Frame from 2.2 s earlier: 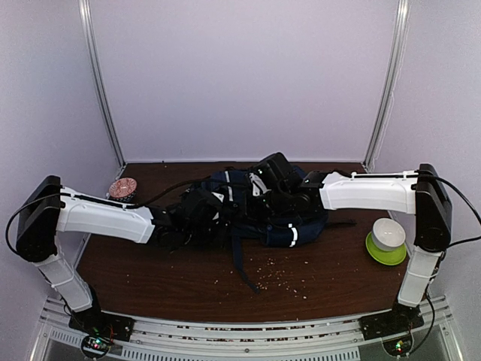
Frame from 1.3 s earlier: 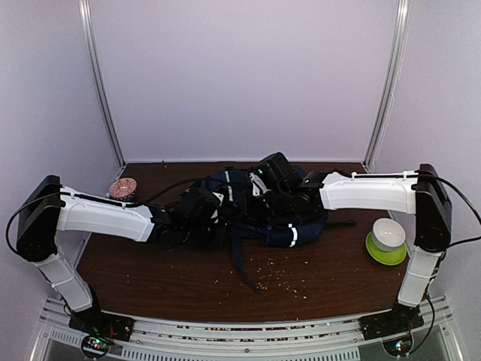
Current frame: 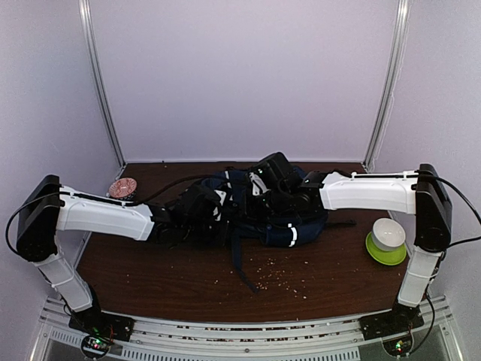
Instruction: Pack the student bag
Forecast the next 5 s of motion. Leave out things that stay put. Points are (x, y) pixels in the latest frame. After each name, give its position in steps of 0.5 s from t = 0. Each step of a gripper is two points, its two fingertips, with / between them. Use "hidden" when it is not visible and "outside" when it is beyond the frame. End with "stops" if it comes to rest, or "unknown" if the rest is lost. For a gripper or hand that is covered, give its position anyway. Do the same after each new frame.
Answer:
left gripper: (236, 222)/(234, 226) (231, 226)/(230, 231) (226, 231)/(225, 235) (226, 232)/(224, 237) (226, 235)/(224, 239) (225, 238)/(223, 242) (223, 241)/(222, 245) (222, 246)/(220, 251) (221, 247)/(220, 252) (219, 247)/(217, 251) (209, 242)/(208, 247)
right gripper: (240, 209)/(242, 214) (237, 212)/(239, 217) (234, 215)/(235, 220) (233, 220)/(235, 224) (234, 220)/(235, 225) (234, 220)/(235, 225) (232, 217)/(235, 226) (233, 234)/(236, 242) (237, 242)/(240, 247) (245, 249)/(247, 253) (255, 252)/(258, 256)

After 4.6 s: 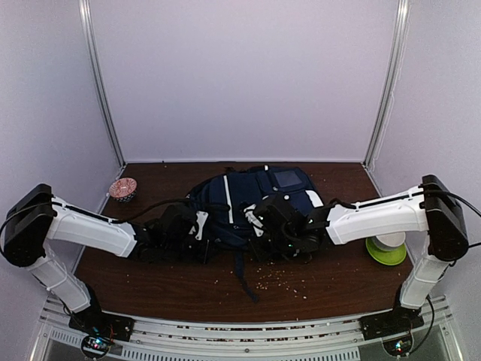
navy blue backpack: (257, 211) (261, 213) (264, 215) (264, 215) (263, 216) (262, 217) (262, 218) (262, 220) (261, 222) stops
left gripper: (218, 247)/(216, 251) (205, 241)/(205, 245) (204, 240)/(203, 245) (203, 244)/(202, 249) (198, 250)/(197, 254) (193, 256)/(192, 260) (192, 256)/(192, 260) (193, 256)/(192, 260) (194, 256)/(193, 260) (194, 254)/(193, 259) (194, 251)/(193, 257)
right gripper: (247, 250)/(250, 255) (258, 252)/(261, 256) (270, 254)/(273, 260) (247, 236)/(251, 247) (218, 244)/(223, 254) (192, 247)/(196, 256) (200, 255)/(204, 261) (212, 260)/(215, 265) (224, 264)/(227, 268) (235, 267)/(238, 272) (237, 268)/(241, 274)

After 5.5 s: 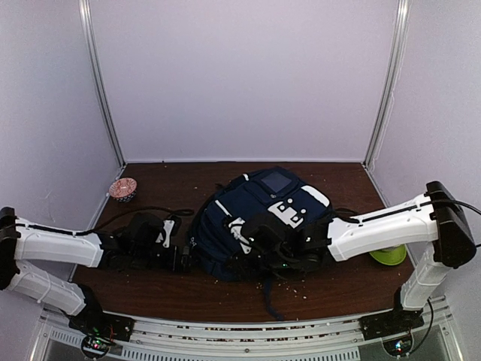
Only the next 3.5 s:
navy blue backpack: (260, 223) (260, 223) (260, 223) (256, 220) (250, 219) (245, 219) stops
left gripper: (191, 254)/(189, 266) (193, 216)/(189, 226) (205, 203)/(202, 212) (202, 210)/(201, 216) (208, 228)/(207, 238) (214, 229)/(211, 241) (202, 224)/(199, 238) (195, 222)/(192, 237)
right gripper: (224, 262)/(230, 273) (266, 220)/(272, 231) (294, 215)/(299, 224) (298, 204)/(301, 210) (275, 187)/(278, 193) (258, 164)/(261, 174) (283, 186)/(285, 199) (288, 226)/(289, 238)

